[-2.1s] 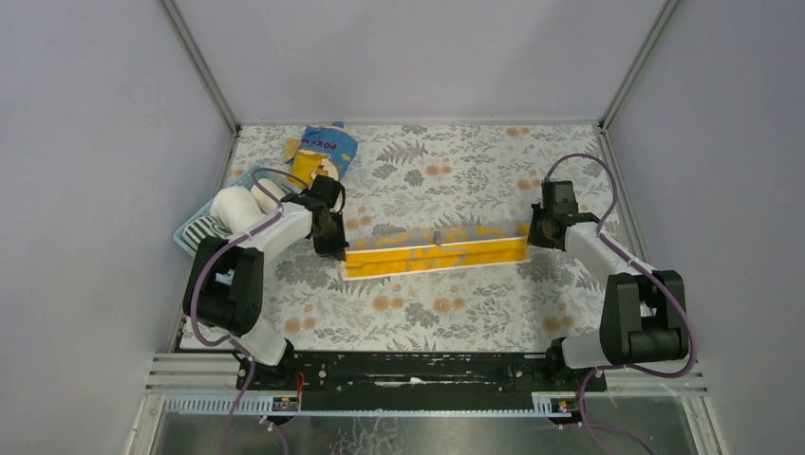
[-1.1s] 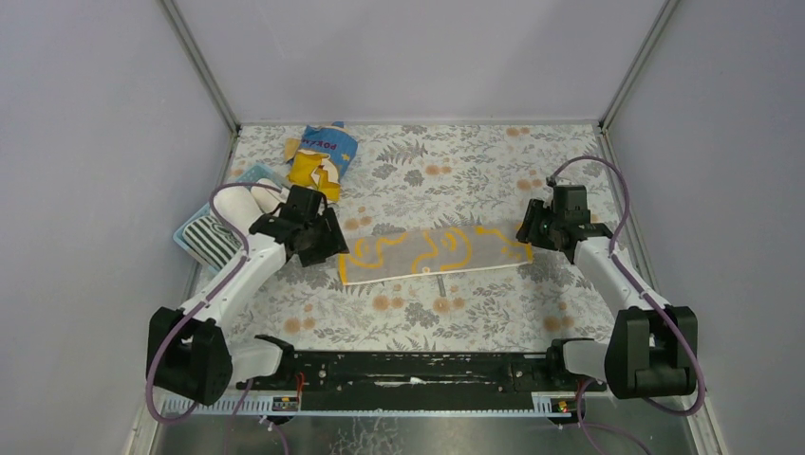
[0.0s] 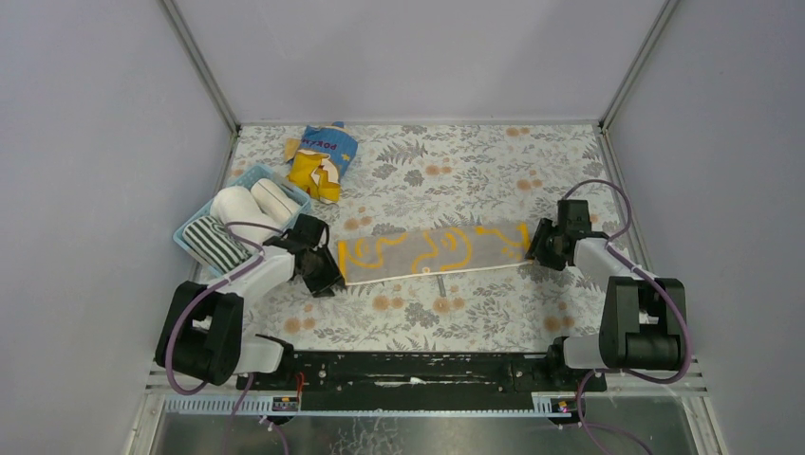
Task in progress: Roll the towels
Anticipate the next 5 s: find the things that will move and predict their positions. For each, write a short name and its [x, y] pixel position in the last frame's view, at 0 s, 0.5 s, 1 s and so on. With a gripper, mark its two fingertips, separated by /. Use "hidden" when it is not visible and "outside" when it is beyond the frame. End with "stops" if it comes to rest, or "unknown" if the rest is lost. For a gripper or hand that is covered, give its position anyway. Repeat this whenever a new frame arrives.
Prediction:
robot's left gripper: [337, 293]/[345, 288] [345, 283]/[349, 280] [348, 280]/[348, 280] [349, 271]/[349, 271] [347, 262]/[347, 262] [344, 259]/[344, 259] [343, 213]/[343, 213] [340, 222]/[340, 222] [339, 243]/[339, 243] [337, 272]/[337, 272] [338, 273]/[338, 273]
robot's right gripper: [526, 255]/[540, 262] [524, 252]/[537, 261] [523, 252]/[533, 259] [524, 256]/[530, 261] [528, 254]/[531, 255] [530, 248]/[530, 248] [527, 208]/[527, 208] [524, 198]/[525, 198] [527, 220]/[528, 220] [524, 251]/[524, 252] [526, 249]/[526, 249]

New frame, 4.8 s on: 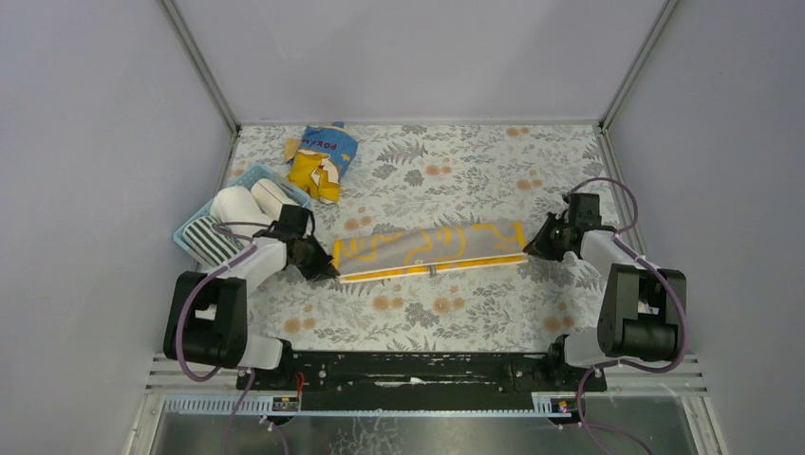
robot's left gripper: [338, 274]/[338, 274] [340, 279]/[340, 279] [336, 282]/[341, 278] [344, 240]/[350, 235] [351, 246]/[352, 245] [349, 244]/[351, 242] [349, 244]/[351, 242] [349, 244]/[351, 242] [346, 245]/[353, 240] [349, 268]/[357, 264] [342, 278]/[353, 272]
robot's right gripper: [525, 250]/[526, 250] [525, 259]/[526, 259] [523, 254]/[532, 260] [512, 215]/[522, 222] [507, 212]/[514, 220] [500, 213]/[511, 222] [422, 238]/[436, 239] [424, 263]/[438, 262] [435, 262]/[452, 260] [481, 249]/[498, 252] [494, 252]/[511, 258]

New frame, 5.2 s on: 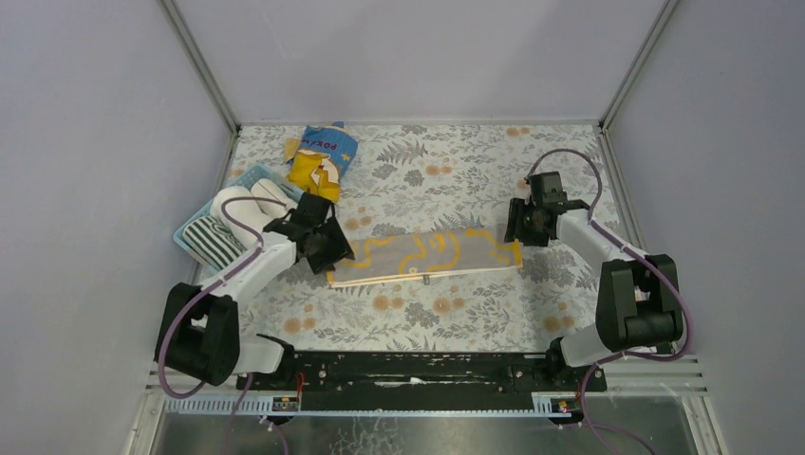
grey and yellow patterned towel: [425, 256] [425, 256] [425, 255] [468, 247] [442, 249] [433, 252] [428, 254] stops
robot's left gripper: [336, 266]/[353, 258] [315, 239]/[340, 231] [313, 240]/[339, 232] [318, 254]/[342, 244] [346, 265]/[366, 253] [370, 267]/[380, 260] [380, 268]/[382, 267] [384, 269]/[385, 267] [376, 267]/[380, 265] [400, 245]/[410, 241] [399, 270]/[405, 267]
robot's right gripper: [505, 239]/[523, 243] [509, 249]/[524, 251] [514, 248]/[515, 248] [557, 223]/[557, 223] [481, 216]/[481, 216] [427, 244]/[427, 244] [404, 241]/[404, 241] [396, 253]/[397, 253] [389, 251]/[402, 251] [441, 237]/[455, 238] [451, 241]/[462, 245]

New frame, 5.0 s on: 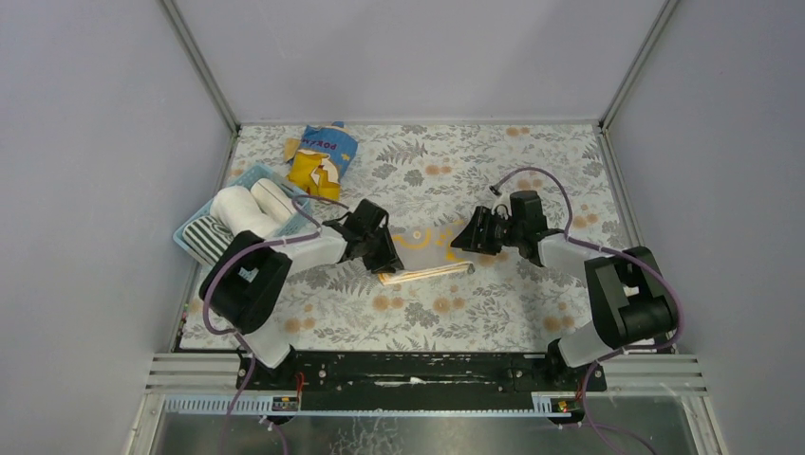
grey and yellow patterned towel: [425, 253] [418, 257] [413, 261] [411, 264] [409, 267] [407, 265] [407, 257] [404, 249] stops
robot's left gripper: [397, 271]/[403, 268] [388, 278]/[394, 275] [389, 250]/[401, 244] [373, 263]/[379, 257] [371, 258]/[380, 252] [369, 273]/[377, 269] [377, 246]/[385, 243] [364, 217]/[379, 214] [360, 245]/[371, 242] [387, 219]/[397, 218] [378, 212]/[395, 209]
robot's right gripper: [452, 243]/[462, 247] [457, 256]/[467, 261] [445, 218]/[452, 224] [437, 228]/[441, 237] [442, 239]/[448, 248] [435, 261]/[443, 265] [422, 287]/[432, 290] [407, 271]/[422, 270] [432, 271]/[441, 268] [405, 287]/[419, 285] [408, 278]/[423, 272]

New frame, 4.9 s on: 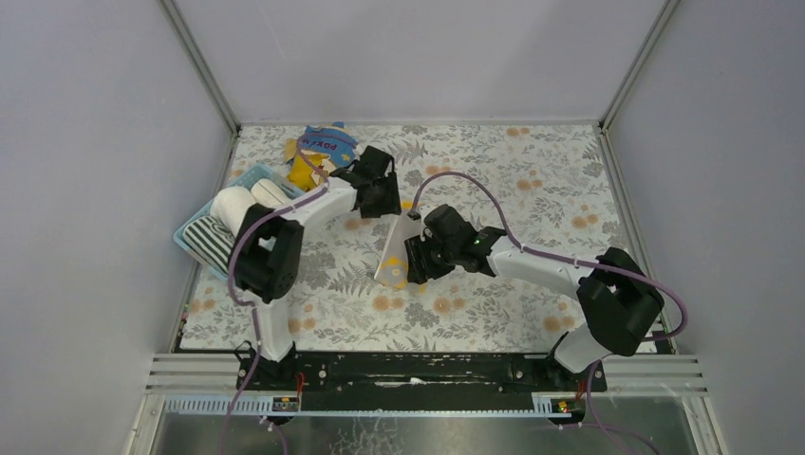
robot's left gripper: [381, 214]/[397, 211] [377, 266]/[390, 262] [379, 271]/[387, 268] [365, 253]/[376, 249] [351, 265]/[365, 257] [349, 278]/[363, 268] [349, 283]/[363, 273] [349, 284]/[365, 271] [357, 294]/[371, 282] [359, 279]/[364, 275] [357, 276]/[360, 274]
robot's right gripper: [407, 279]/[423, 273] [403, 277]/[416, 273] [404, 286]/[418, 282] [398, 282]/[412, 269] [408, 295]/[417, 279] [407, 297]/[414, 281] [406, 294]/[412, 284] [392, 298]/[393, 296] [385, 300]/[386, 298] stops

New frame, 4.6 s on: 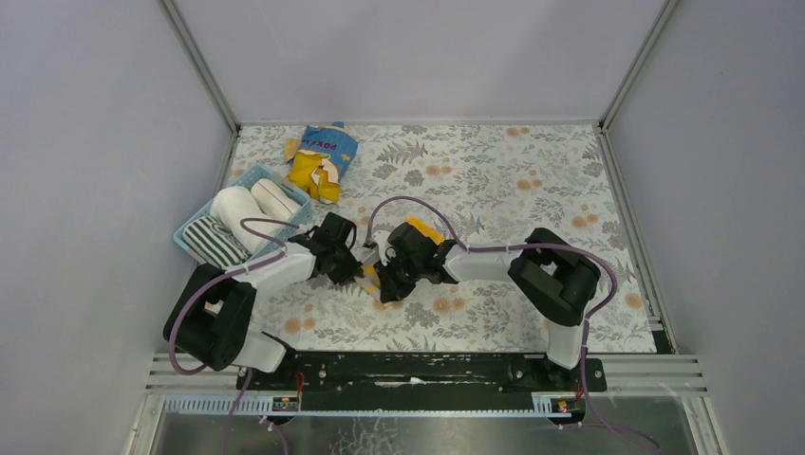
robot's left gripper: [358, 278]/[361, 276] [355, 275]/[360, 273] [349, 268]/[361, 261] [342, 290]/[357, 277] [360, 289]/[372, 277] [365, 280]/[373, 270] [367, 276]/[372, 271] [367, 273]/[372, 268] stops
robot's right gripper: [382, 301]/[383, 300] [382, 293]/[383, 293] [390, 296]/[391, 297] [390, 296]/[391, 297] [390, 296]/[391, 296] [389, 295]/[392, 295] [395, 284]/[405, 279] [384, 293]/[393, 281] [387, 291]/[396, 279] [393, 291]/[402, 279] [393, 293]/[403, 276]

